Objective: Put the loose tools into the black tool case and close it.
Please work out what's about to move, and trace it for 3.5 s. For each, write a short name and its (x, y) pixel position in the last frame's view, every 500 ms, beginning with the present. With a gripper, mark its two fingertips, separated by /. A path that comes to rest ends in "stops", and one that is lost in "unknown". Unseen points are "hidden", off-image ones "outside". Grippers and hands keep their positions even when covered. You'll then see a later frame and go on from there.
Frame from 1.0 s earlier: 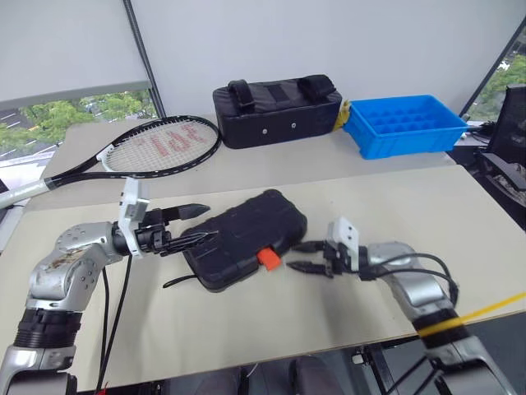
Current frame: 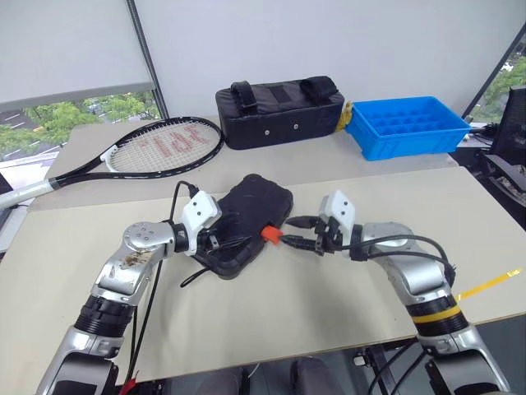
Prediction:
black tool case with orange latch: (241, 226) (241, 227) (240, 228) (239, 228) (233, 226) (229, 225) stops
left gripper: (239, 214)/(252, 237) (240, 215)/(253, 238) (239, 215)/(252, 238) (238, 215)/(251, 238) (238, 216)/(251, 238) (238, 218)/(251, 240) (231, 220)/(246, 238) (173, 249)/(192, 263)
right gripper: (285, 221)/(279, 238) (283, 225)/(271, 244) (279, 230)/(270, 242) (274, 235)/(266, 248) (268, 230)/(260, 242) (265, 221)/(256, 235) (284, 229)/(275, 242) (329, 235)/(315, 257)

